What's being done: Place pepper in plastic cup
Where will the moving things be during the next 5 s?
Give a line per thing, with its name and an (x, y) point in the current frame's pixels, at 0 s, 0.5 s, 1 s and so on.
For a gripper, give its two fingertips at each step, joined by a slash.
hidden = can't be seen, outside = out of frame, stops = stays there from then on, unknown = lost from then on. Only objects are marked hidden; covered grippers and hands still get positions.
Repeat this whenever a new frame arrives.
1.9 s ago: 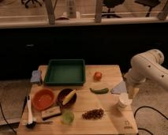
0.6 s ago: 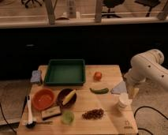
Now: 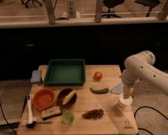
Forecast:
robot's right gripper: (126, 98)/(121, 80) (122, 98)/(117, 80) (118, 98)/(113, 81) (115, 98)/(111, 81) (112, 98)/(108, 82) (109, 99)/(105, 83) (106, 99)/(103, 84) (105, 100)/(101, 84) (104, 100)/(101, 85) (103, 101)/(101, 87) (102, 98)/(101, 90)

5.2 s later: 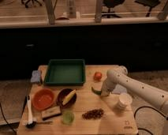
green chili pepper: (101, 92) (99, 93) (98, 94) (97, 95) (91, 97) (85, 99) (80, 101) (74, 105) (69, 109) (63, 113) (64, 114)
robot's right gripper: (102, 97)/(102, 92) (104, 94)/(103, 93) (103, 95)/(103, 94) (99, 96)/(99, 95) (96, 98)/(95, 96) (91, 99)/(90, 98) (84, 102)/(83, 100) (77, 105)/(76, 104) (72, 109)/(71, 108) (70, 112)/(69, 110) (70, 112)/(69, 110)

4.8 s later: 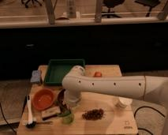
green chili pepper: (64, 114) (65, 113) (65, 113) (65, 113) (65, 113) (66, 112) (66, 112) (70, 112) (73, 112) hidden hidden
robot's right gripper: (71, 112)/(69, 110) (71, 112)/(70, 110) (71, 112)/(70, 110) (72, 112)/(69, 109) (72, 112)/(69, 109) (73, 113)/(69, 107) (75, 114)/(67, 106) (74, 114)/(68, 106) (73, 113)/(68, 108) (74, 115)/(67, 106) (75, 114)/(68, 106)

